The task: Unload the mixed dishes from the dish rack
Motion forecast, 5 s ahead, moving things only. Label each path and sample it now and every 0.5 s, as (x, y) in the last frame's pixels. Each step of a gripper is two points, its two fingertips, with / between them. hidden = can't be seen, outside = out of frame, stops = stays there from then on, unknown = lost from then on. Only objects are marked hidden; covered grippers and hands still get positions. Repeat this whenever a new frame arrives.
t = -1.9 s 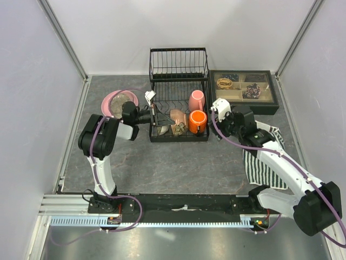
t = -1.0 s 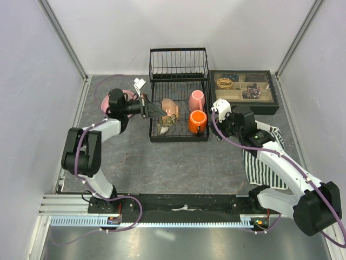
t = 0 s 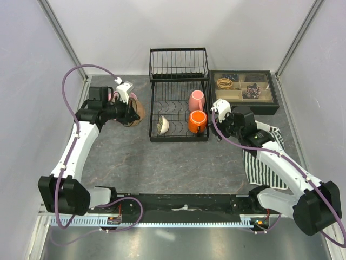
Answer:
brown bowl with flower pattern: (133, 113) (114, 131) (110, 134) stops
robot's left gripper: (139, 117)/(139, 117) (122, 139)/(122, 139) (115, 143)/(115, 143) (113, 140)/(113, 140) (114, 139)/(114, 139) (118, 138)/(118, 138) (120, 140)/(120, 140) (118, 138)/(121, 141) (122, 129)/(129, 137) (144, 120)/(153, 129) (159, 121)/(168, 128)

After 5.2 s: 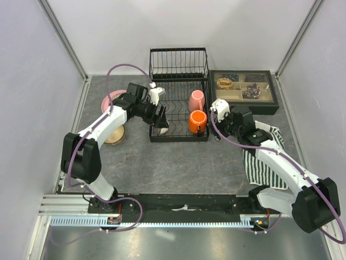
small white patterned bowl: (163, 125) (163, 125) (163, 125) (163, 125) (163, 126) (167, 123) (166, 120) (164, 116) (158, 108) (133, 111) (112, 125)
robot's left gripper: (159, 121)/(168, 126) (161, 121)/(168, 125) (163, 122)/(167, 124) (164, 122)/(166, 123) (165, 123)/(166, 123) (166, 123)/(167, 123) (169, 119)/(170, 119) (167, 115)/(167, 115) (162, 108)/(162, 108) (136, 108)/(136, 109) (119, 129)/(119, 129)

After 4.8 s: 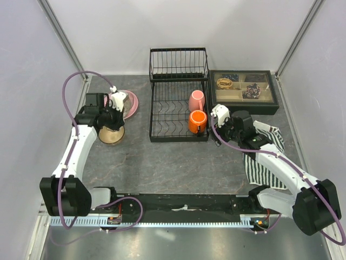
small white patterned bowl: (112, 122) (111, 130) (110, 134) stops
robot's left gripper: (123, 123)/(123, 123) (116, 133)/(116, 133) (118, 134)/(118, 134) (118, 135)/(119, 136) (116, 134)/(120, 136) (110, 115)/(122, 122) (116, 112)/(130, 121) (116, 114)/(131, 122) (117, 115)/(131, 123) (117, 116)/(132, 124) (117, 118)/(132, 127)
robot's right gripper: (210, 136)/(221, 126) (210, 137)/(221, 126) (210, 137)/(221, 126) (210, 137)/(221, 126) (210, 137)/(221, 127) (211, 137)/(221, 127) (201, 127)/(212, 119) (195, 129)/(207, 123) (195, 129)/(206, 124) (194, 133)/(203, 129) (195, 132)/(202, 128)

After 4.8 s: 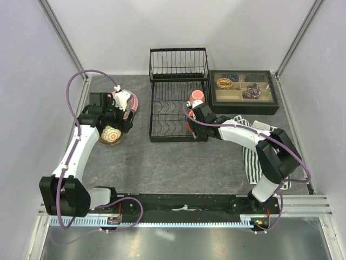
orange mug with black handle: (196, 121) (194, 120) (192, 120) (191, 119) (191, 119) (188, 113) (180, 101) (173, 90) (170, 85) stops
robot's left gripper: (117, 117)/(132, 125) (117, 119)/(132, 127) (117, 118)/(132, 127) (118, 121)/(132, 129) (118, 120)/(132, 128) (119, 119)/(133, 127) (133, 110)/(146, 119) (145, 96)/(155, 105) (156, 88)/(164, 94) (163, 84)/(167, 87) (166, 84)/(167, 85)
robot's right gripper: (195, 133)/(203, 129) (195, 129)/(201, 126) (194, 130)/(199, 126) (195, 127)/(197, 126) (195, 127)/(197, 126) (193, 125)/(195, 123) (186, 111)/(188, 111) (175, 103)/(175, 103) (174, 100)/(174, 99) (171, 102)/(171, 102) (170, 101)/(170, 101)

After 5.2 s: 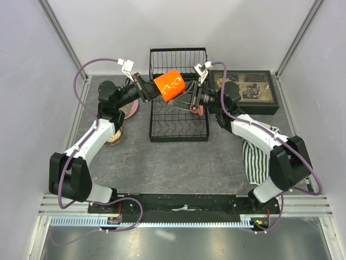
orange mug with black handle: (170, 86) (158, 82) (139, 97) (124, 129) (123, 156) (113, 161) (103, 161) (100, 162) stops
robot's left gripper: (167, 87)/(167, 87) (155, 84)/(156, 84) (128, 87)/(129, 87) (116, 124)/(116, 124) (115, 152)/(116, 152) (108, 157)/(108, 158) (96, 158)/(96, 158) (91, 159)/(92, 159) (91, 159)/(92, 159) (85, 155)/(96, 161) (82, 135)/(97, 145)
robot's right gripper: (168, 104)/(168, 103) (169, 110)/(169, 107) (176, 114)/(179, 109) (179, 114)/(183, 109) (180, 113)/(185, 108) (182, 113)/(186, 108) (182, 113)/(186, 108) (182, 113)/(186, 108) (182, 113)/(186, 108) (184, 113)/(190, 107) (189, 108)/(200, 101)

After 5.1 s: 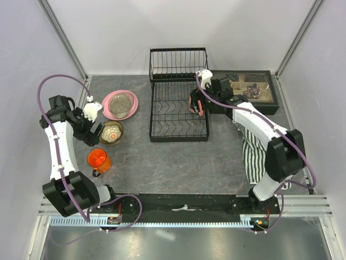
pink mug: (197, 101) (196, 101) (196, 101) (196, 101) (196, 101) (196, 101) (194, 101) (190, 102) (187, 105) (180, 105) (172, 101)
robot's left gripper: (83, 132)/(98, 142) (86, 129)/(101, 139) (87, 130)/(101, 140) (87, 131)/(102, 141) (88, 134)/(103, 143) (89, 134)/(103, 143) (90, 135)/(104, 144) (90, 135)/(104, 144) (93, 134)/(106, 143) (104, 129)/(116, 138) (132, 111)/(141, 124)
robot's right gripper: (191, 106)/(202, 100) (195, 106)/(207, 100) (194, 104)/(205, 98) (194, 107)/(204, 101) (196, 114)/(206, 108) (196, 114)/(205, 107) (197, 112)/(202, 108) (198, 110)/(200, 109) (196, 115)/(197, 114) (190, 113)/(192, 112) (179, 112)/(179, 111)

